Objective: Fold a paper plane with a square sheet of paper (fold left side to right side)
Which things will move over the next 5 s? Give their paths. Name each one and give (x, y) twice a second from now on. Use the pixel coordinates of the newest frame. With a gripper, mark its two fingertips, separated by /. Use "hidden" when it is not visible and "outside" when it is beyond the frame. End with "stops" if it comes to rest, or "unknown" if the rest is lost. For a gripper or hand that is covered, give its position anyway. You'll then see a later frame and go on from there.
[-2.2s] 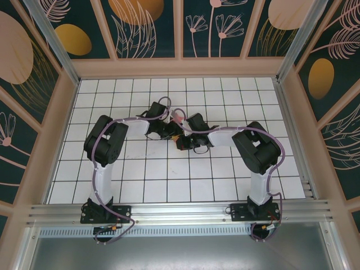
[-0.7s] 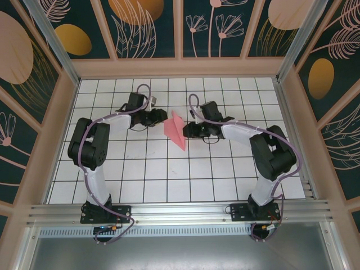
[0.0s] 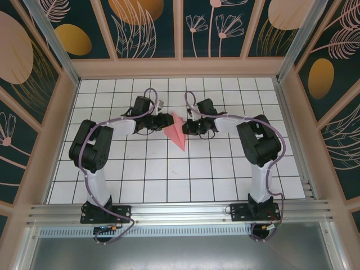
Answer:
robot's left gripper: (171, 124)/(175, 122) (177, 124)/(181, 122) (177, 127)/(181, 124) (177, 126)/(181, 124) (177, 126)/(181, 124) (177, 126)/(181, 124) (177, 123)/(182, 121) (177, 121)/(183, 118) (175, 115)/(181, 112) (166, 110)/(172, 106) (160, 119)/(166, 115)

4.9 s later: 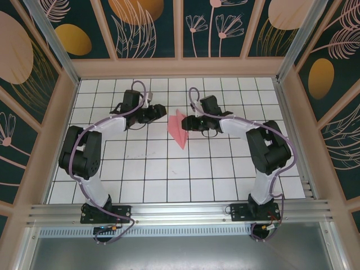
pink folded paper: (178, 128) (178, 121) (178, 114) (178, 112) (178, 113) (179, 113) (181, 111) (182, 108) (182, 106) (180, 106) (182, 113)
robot's left gripper: (160, 115)/(166, 112) (163, 120)/(169, 116) (165, 107)/(171, 104) (176, 110)/(179, 108) (177, 109)/(179, 108) (177, 108)/(179, 108) (179, 108)/(179, 108) (179, 105)/(179, 105) (178, 103)/(179, 103) (178, 103)/(179, 102) (155, 100)/(165, 98)
robot's right gripper: (182, 126)/(188, 126) (183, 130)/(183, 130) (186, 119)/(186, 119) (182, 117)/(182, 117) (182, 117)/(182, 117) (182, 117)/(182, 117) (185, 117)/(186, 117) (191, 128)/(195, 128) (180, 127)/(181, 127) (183, 123)/(184, 123) (188, 118)/(188, 118)

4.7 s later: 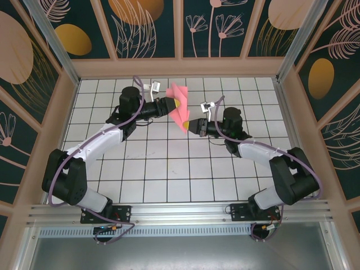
pink folded paper: (179, 107) (184, 118) (189, 129) (189, 132) (188, 133) (189, 133) (190, 136) (186, 140) (187, 142) stops
robot's left gripper: (176, 104)/(179, 103) (140, 99)/(153, 97) (122, 105)/(138, 101) (123, 109)/(139, 105) (156, 127)/(168, 123) (178, 126)/(186, 123) (184, 130)/(185, 130) (179, 135)/(179, 135) (180, 136)/(181, 136) (181, 136)/(181, 136) (172, 130)/(177, 130)
robot's right gripper: (184, 124)/(184, 124) (190, 119)/(191, 118) (198, 139)/(199, 137) (187, 154)/(195, 145) (201, 131)/(214, 130) (208, 134)/(220, 136) (207, 133)/(218, 135) (199, 134)/(208, 136) (191, 128)/(197, 129) (191, 130)/(193, 131) (194, 132)/(194, 132)

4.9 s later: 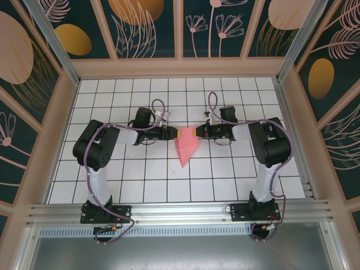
robot's left gripper: (176, 134)/(180, 134) (168, 124)/(175, 126) (179, 146)/(185, 146) (179, 149)/(185, 150) (179, 151)/(184, 151) (178, 150)/(185, 150) (177, 138)/(184, 140) (180, 153)/(186, 154) stops
robot's right gripper: (193, 133)/(193, 133) (194, 131)/(194, 131) (191, 134)/(192, 134) (192, 135)/(192, 135) (192, 136)/(193, 137) (190, 139)/(191, 139) (192, 141)/(192, 141) (191, 140)/(191, 140) (190, 140)/(192, 141) (202, 140)/(206, 142) (196, 150)/(199, 152)

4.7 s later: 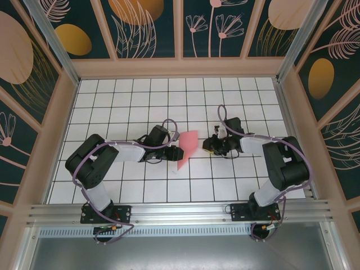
robot's left gripper: (179, 155)/(183, 156) (179, 155)/(183, 156) (179, 155)/(183, 156) (180, 155)/(181, 155) (181, 155)/(181, 155) (181, 155)/(182, 155) (178, 153)/(181, 153) (173, 144)/(179, 145) (176, 141)/(181, 141) (181, 140)/(183, 140) (182, 141)/(184, 141)
robot's right gripper: (202, 147)/(205, 149) (193, 147)/(196, 149) (189, 146)/(193, 148) (187, 146)/(192, 149) (183, 144)/(190, 148) (184, 144)/(191, 148) (184, 144)/(191, 148) (184, 144)/(191, 148) (184, 144)/(191, 148) (184, 145)/(191, 148) (187, 147)/(193, 149)

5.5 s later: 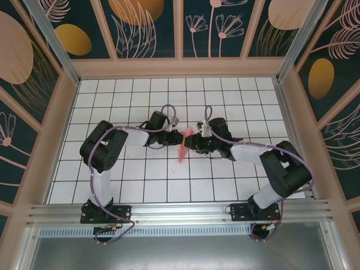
robot's right gripper: (183, 144)/(186, 146) (177, 150)/(180, 152) (176, 152)/(180, 154) (177, 153)/(181, 155) (177, 153)/(181, 155) (179, 148)/(183, 150) (178, 158)/(182, 159) stops

